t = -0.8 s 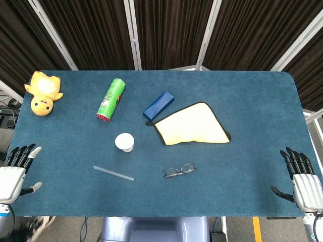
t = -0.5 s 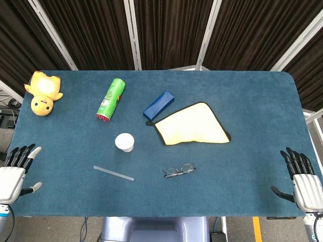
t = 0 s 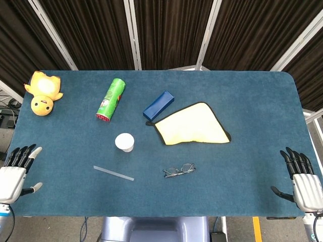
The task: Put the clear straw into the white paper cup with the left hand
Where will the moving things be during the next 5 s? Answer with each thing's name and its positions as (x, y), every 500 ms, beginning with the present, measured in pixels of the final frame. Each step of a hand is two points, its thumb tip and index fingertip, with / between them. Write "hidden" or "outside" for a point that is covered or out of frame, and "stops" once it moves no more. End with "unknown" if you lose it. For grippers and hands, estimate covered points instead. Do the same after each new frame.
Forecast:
clear straw: (114, 173) (114, 173) (114, 173) (114, 173) (114, 173) (113, 174) (113, 173) (114, 174) (113, 167) (115, 150) (129, 140)
left hand: (42, 184)/(41, 148) (69, 180)/(71, 161) (93, 178)/(96, 169) (111, 178)/(113, 173) (116, 178)/(118, 175) (116, 178)/(118, 176) (117, 177)/(118, 173) (117, 178)/(119, 174) (117, 171)/(119, 167) (122, 151)/(123, 147) (136, 139)/(136, 135)

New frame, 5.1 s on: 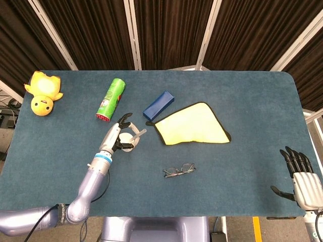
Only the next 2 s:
left hand: (139, 138)/(139, 134) (135, 138)/(135, 133) (133, 140)/(134, 132) (125, 143)/(126, 129) (115, 144)/(116, 126)

